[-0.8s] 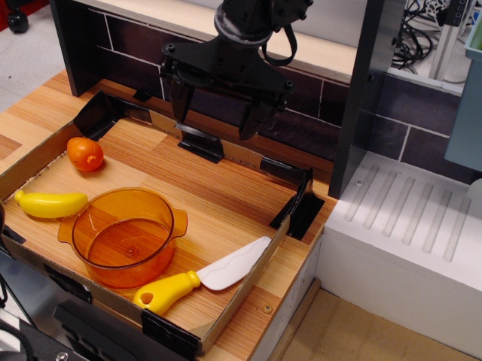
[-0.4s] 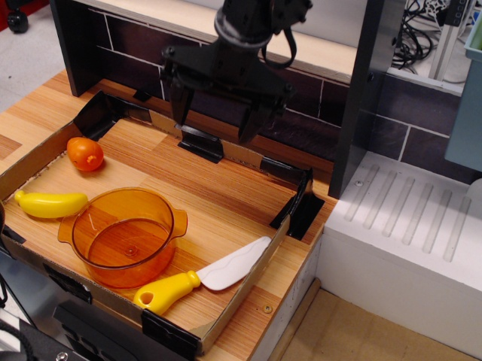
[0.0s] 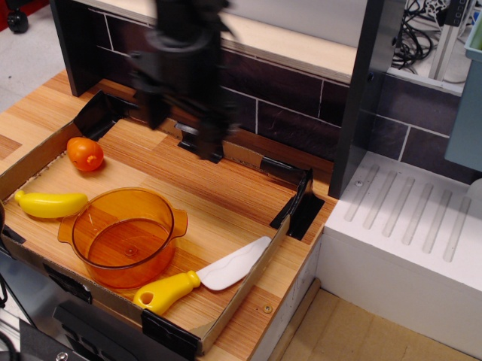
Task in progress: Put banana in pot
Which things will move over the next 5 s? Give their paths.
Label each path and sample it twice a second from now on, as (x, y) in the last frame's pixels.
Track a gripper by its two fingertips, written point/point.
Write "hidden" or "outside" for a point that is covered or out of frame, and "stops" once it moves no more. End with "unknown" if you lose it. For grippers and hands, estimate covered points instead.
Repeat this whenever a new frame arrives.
yellow toy banana: (51, 205) (51, 205) (51, 205) (51, 205) (51, 203) (39, 213) (43, 211) (70, 192) (105, 203) (127, 229) (129, 232)
black robot gripper: (154, 129)/(206, 158) (114, 143)/(127, 185) (73, 162)/(62, 211) (59, 173)/(49, 220) (58, 187)/(52, 221) (45, 201)/(39, 232) (49, 203)/(44, 232) (79, 187)/(76, 215) (112, 184)/(110, 219) (132, 182)/(130, 229) (138, 173)/(136, 224)

